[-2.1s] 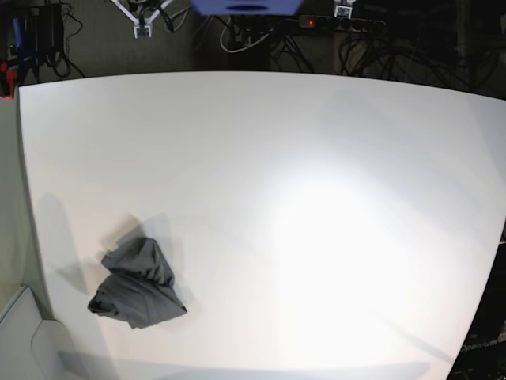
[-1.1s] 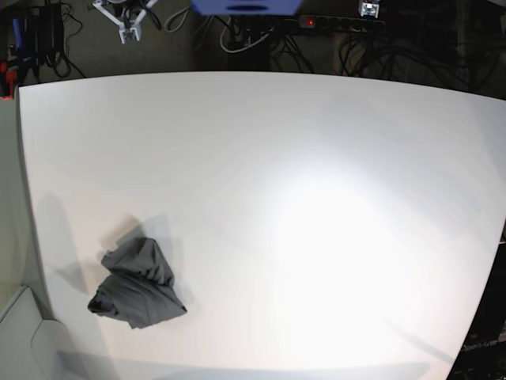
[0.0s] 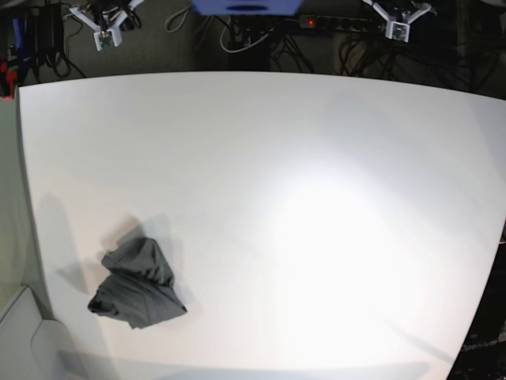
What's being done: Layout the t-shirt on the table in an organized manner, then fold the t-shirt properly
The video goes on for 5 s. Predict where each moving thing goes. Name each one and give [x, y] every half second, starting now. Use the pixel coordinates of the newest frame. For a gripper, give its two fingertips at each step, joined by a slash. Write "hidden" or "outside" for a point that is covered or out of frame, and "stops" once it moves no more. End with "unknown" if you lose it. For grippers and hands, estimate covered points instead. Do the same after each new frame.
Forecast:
robot's left gripper: [380, 30]/[380, 30] [381, 20]/[381, 20] [382, 11]/[382, 11] [379, 19]/[379, 19] [404, 44]/[404, 44] [400, 71]/[400, 71] [404, 78]/[392, 77] [409, 89]/[387, 88] [409, 113]/[387, 112] [440, 162]/[418, 165] [448, 184]/[416, 188]
robot's right gripper: [134, 25]/[133, 26] [140, 21]/[139, 21] [137, 21]/[136, 21] [130, 29]/[129, 30] [139, 33]/[128, 38] [118, 73]/[106, 77] [118, 94]/[106, 98] [116, 107]/[105, 111] [99, 144]/[88, 149] [120, 191]/[104, 199] [134, 215]/[116, 225]

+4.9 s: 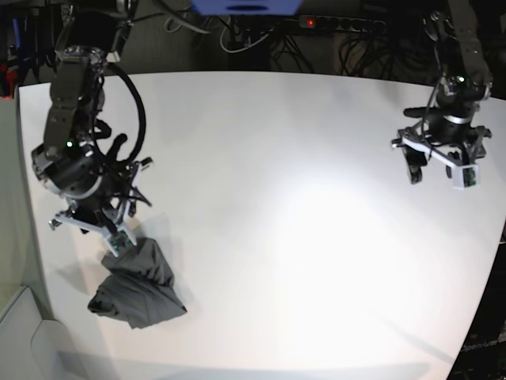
dark gray t-shirt: [138, 286] [138, 286] [138, 286] [138, 285] [142, 279] [162, 254] [188, 221] [189, 220] [182, 229] [171, 238] [127, 251]
robot's left gripper: [447, 175]/[415, 180] [448, 203]/[415, 209] [448, 204]/[415, 209] [448, 204]/[415, 210] [447, 203]/[414, 208] [446, 196]/[413, 201] [446, 191]/[413, 196] stops
robot's right gripper: [133, 209]/[116, 219] [146, 244]/[130, 252] [166, 256]/[151, 262] [161, 256]/[147, 261] [165, 241]/[151, 246] [179, 209]/[176, 211] [187, 172]/[185, 174] [157, 230]/[155, 232] [145, 260]/[142, 262] [202, 232]/[200, 234] [42, 281]/[40, 280]

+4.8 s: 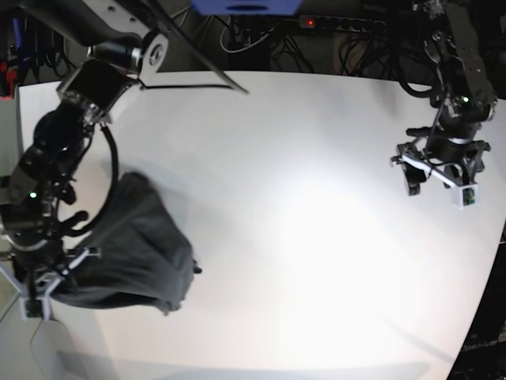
dark gray t-shirt: [133, 253] [119, 247] [173, 232] [199, 211] [177, 214] [145, 226] [135, 226] stops
robot's right gripper: [62, 287]/[59, 287] [165, 255]/[162, 257] [280, 207]/[279, 210] [311, 218]/[309, 220] [172, 316]/[169, 317] [39, 324]/[36, 324] [18, 244]/[14, 245] [35, 219]/[13, 222] [172, 162]/[152, 173] [183, 163]/[164, 171] [177, 171]/[159, 180]

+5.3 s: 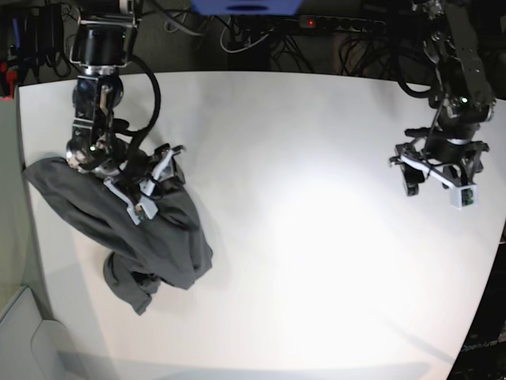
dark gray t-shirt: [134, 222] [139, 213] [144, 203] [148, 192] [152, 180] [160, 163] [166, 159] [172, 159] [187, 167] [218, 190] [249, 212]
robot's left gripper: [442, 187]/[410, 192] [434, 191]/[401, 196] [384, 190]/[349, 188] [308, 191]/[268, 184] [306, 212]/[267, 211] [332, 224]/[292, 224] [288, 251]/[248, 250] [243, 237]/[205, 236] [213, 222]/[175, 219] [243, 258]/[241, 258] [278, 313]/[276, 313]
robot's right gripper: [184, 177]/[166, 185] [210, 141]/[208, 143] [208, 164]/[206, 166] [205, 164]/[203, 166] [210, 115]/[208, 117] [247, 108]/[245, 110] [241, 97]/[230, 115] [188, 130]/[175, 146] [176, 141]/[161, 156] [141, 172]/[125, 184] [145, 174]/[128, 186]

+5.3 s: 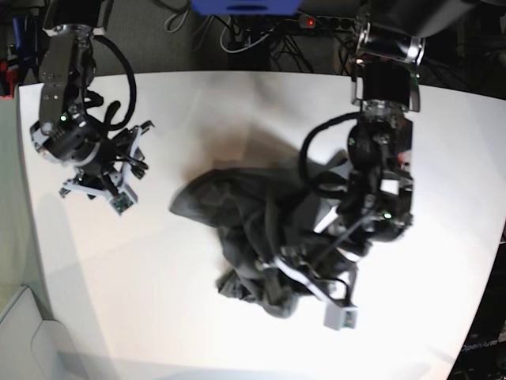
dark gray t-shirt: [267, 226] [311, 224] [302, 222] [296, 217] [283, 213] [270, 208] [262, 206] [262, 206] [263, 206] [267, 209] [269, 209]
robot's left gripper: [267, 294]/[265, 294] [307, 323]/[305, 323] [300, 245]/[276, 245] [318, 246]/[288, 248] [356, 189]/[333, 198] [247, 142]/[220, 135] [299, 193]/[271, 192] [297, 195]/[266, 193] [294, 192]/[264, 190] [283, 204]/[280, 204] [289, 238]/[285, 237]
robot's right gripper: [144, 172]/[127, 185] [145, 168]/[128, 180] [146, 169]/[129, 181] [147, 170]/[130, 182] [148, 169]/[131, 181] [116, 181]/[98, 191] [107, 182]/[89, 191] [109, 182]/[91, 190] [109, 182]/[91, 191] [109, 182]/[91, 191] [139, 164]/[122, 174]

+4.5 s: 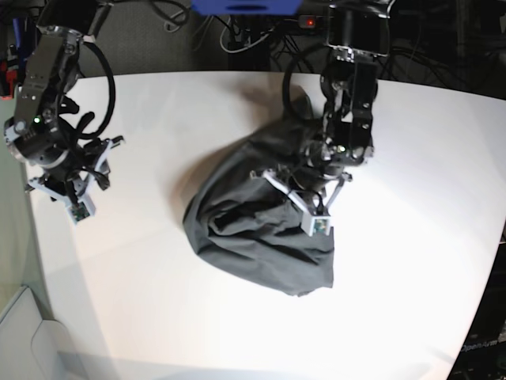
dark gray t-shirt: [266, 209] [269, 209] [272, 210] [273, 210] [273, 210] [277, 211] [290, 215] [287, 216] [284, 210] stops
robot's left gripper: [283, 199]/[279, 199] [289, 239]/[286, 238] [299, 225]/[277, 223] [322, 205]/[302, 205] [330, 195]/[311, 195] [321, 205]/[319, 205] [338, 243]/[336, 243] [302, 261]/[299, 261] [308, 262]/[290, 261] [397, 217]/[382, 222] [364, 185]/[348, 188]
robot's right gripper: [109, 182]/[91, 191] [133, 167]/[115, 176] [152, 162]/[135, 173] [152, 162]/[134, 173] [152, 161]/[135, 172] [152, 161]/[135, 172] [155, 161]/[138, 172] [192, 146]/[176, 159] [189, 146]/[173, 160] [190, 161]/[174, 175] [226, 187]/[208, 201]

